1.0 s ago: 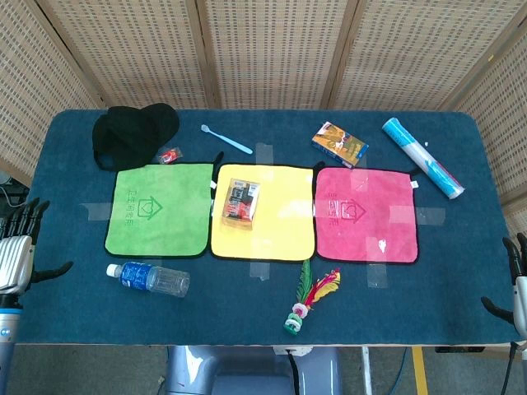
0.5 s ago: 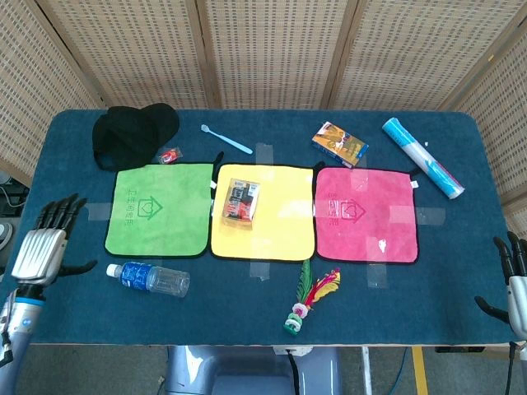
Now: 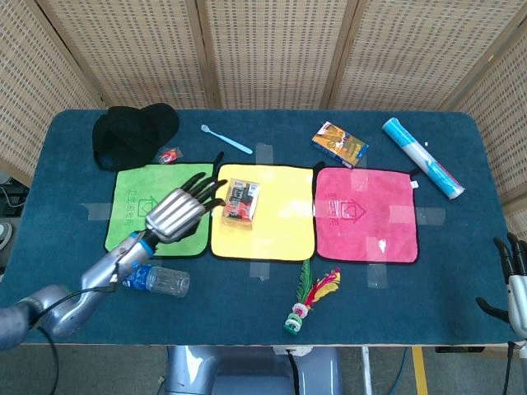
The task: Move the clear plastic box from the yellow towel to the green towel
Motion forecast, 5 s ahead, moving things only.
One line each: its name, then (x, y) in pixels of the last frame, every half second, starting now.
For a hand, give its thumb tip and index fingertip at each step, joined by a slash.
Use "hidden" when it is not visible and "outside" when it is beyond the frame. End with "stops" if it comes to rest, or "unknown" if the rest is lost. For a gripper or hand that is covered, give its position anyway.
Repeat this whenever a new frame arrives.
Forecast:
clear plastic box: (240, 203) (240, 203) (239, 203) (231, 201) (216, 198) (201, 195) (189, 192) (180, 189) (186, 191) (185, 192) (171, 190)
left robot hand: (194, 231)/(224, 202) (245, 224)/(272, 199) (236, 233)/(274, 209) (220, 235)/(264, 203) (198, 237)/(250, 201) (179, 238)/(238, 200) (179, 238)/(227, 200) (179, 238)/(221, 198) (179, 238)/(225, 198) (178, 238)/(223, 199) (173, 236)/(212, 196)
right robot hand: (477, 299)/(495, 239) (482, 298)/(502, 238) stops

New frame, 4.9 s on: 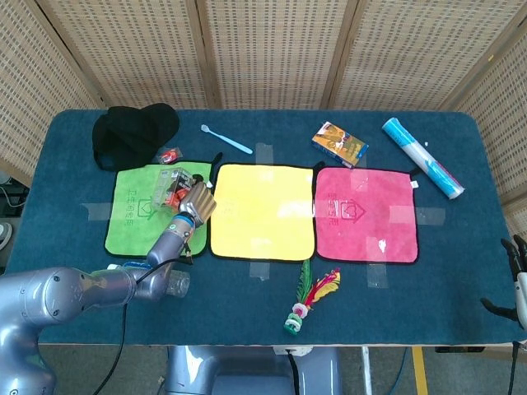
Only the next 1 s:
left robot hand: (174, 236)/(213, 197) (170, 236)/(208, 196) (177, 231)/(219, 188)

